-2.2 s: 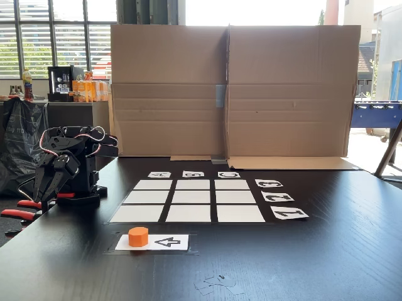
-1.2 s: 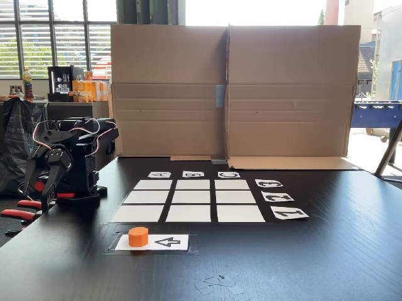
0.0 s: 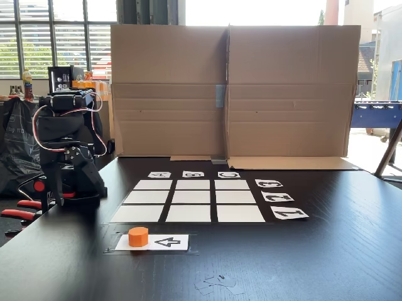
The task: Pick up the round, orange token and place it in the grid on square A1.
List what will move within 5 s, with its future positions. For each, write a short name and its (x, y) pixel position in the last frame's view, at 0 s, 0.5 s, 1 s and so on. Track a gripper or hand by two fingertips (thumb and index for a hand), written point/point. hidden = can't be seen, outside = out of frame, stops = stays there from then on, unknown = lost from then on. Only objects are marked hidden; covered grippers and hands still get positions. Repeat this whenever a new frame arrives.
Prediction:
orange token: (138, 236) (138, 236) (138, 236) (138, 236) (138, 236) (138, 236) (129, 216) (119, 191) (107, 156) (116, 174) (119, 192)
black robot gripper: (61, 206)/(104, 196) (90, 219)/(136, 206) (113, 229)/(160, 214) (123, 237)/(169, 221) (125, 242)/(164, 229) (126, 243)/(154, 238) (118, 223)/(144, 218) (108, 197)/(132, 192) (97, 161)/(120, 156) (106, 180)/(126, 175) (110, 197)/(130, 193)

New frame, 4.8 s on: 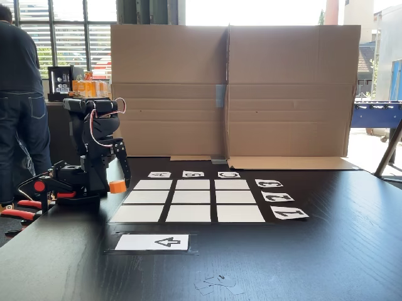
orange token: (117, 187) (122, 199) (131, 203) (132, 204) (132, 206) stops
black plastic bag: (23, 147) (23, 147) (23, 147) (23, 147) (23, 147) (23, 147) (23, 147) (23, 147) (27, 147) (37, 148) (41, 151)
black robot gripper: (108, 192)/(128, 187) (114, 204)/(133, 201) (123, 209)/(141, 204) (124, 210)/(142, 205) (124, 211)/(142, 206) (123, 213)/(143, 208) (124, 214)/(152, 204) (118, 212)/(153, 197) (83, 188)/(122, 171) (25, 153)/(60, 141) (27, 176)/(46, 170)

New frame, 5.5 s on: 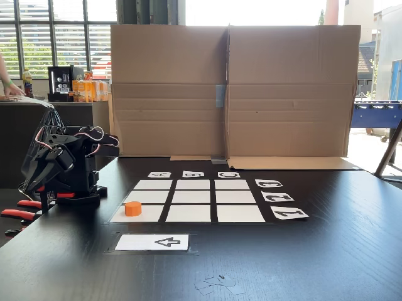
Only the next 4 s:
human hand: (8, 97)/(24, 95) (5, 98)/(12, 97) (1, 100)/(4, 100) outside outside outside outside outside outside

